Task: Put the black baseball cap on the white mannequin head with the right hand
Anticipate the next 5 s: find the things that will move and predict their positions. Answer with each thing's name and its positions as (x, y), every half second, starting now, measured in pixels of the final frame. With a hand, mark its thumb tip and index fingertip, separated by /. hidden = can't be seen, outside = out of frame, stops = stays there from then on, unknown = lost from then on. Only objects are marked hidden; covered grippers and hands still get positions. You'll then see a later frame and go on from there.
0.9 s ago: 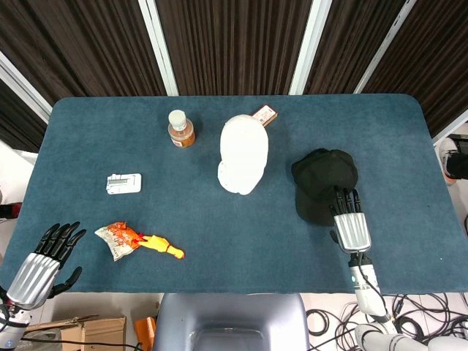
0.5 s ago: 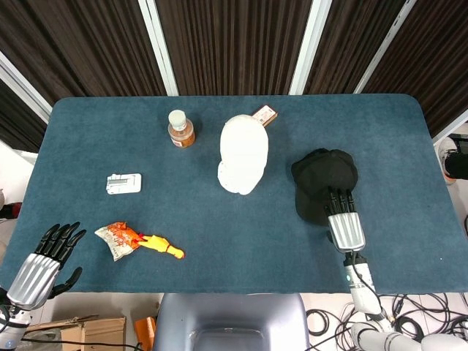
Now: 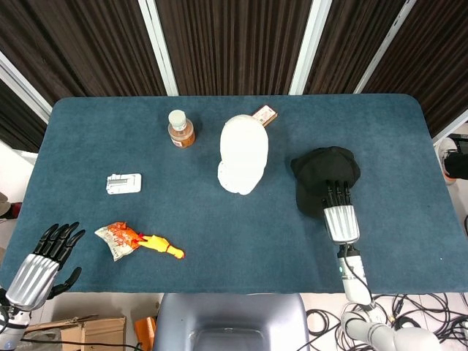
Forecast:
black baseball cap: (325, 180) (324, 162) (321, 149) (319, 142) (319, 140) (322, 135) (341, 112) (310, 97) (264, 114) (248, 140) (247, 154)
left robot hand: (80, 268)/(84, 231) (76, 267)/(79, 230) (75, 265)/(78, 228) stops
right robot hand: (325, 199)/(328, 181) (328, 181)/(334, 164) (332, 162)/(340, 145) (331, 153)/(339, 137) (328, 151)/(336, 138) (333, 149)/(337, 141) (355, 135)/(359, 126) (326, 130)/(325, 122) (277, 154)/(272, 150) (262, 180)/(255, 177) (264, 194)/(258, 190)

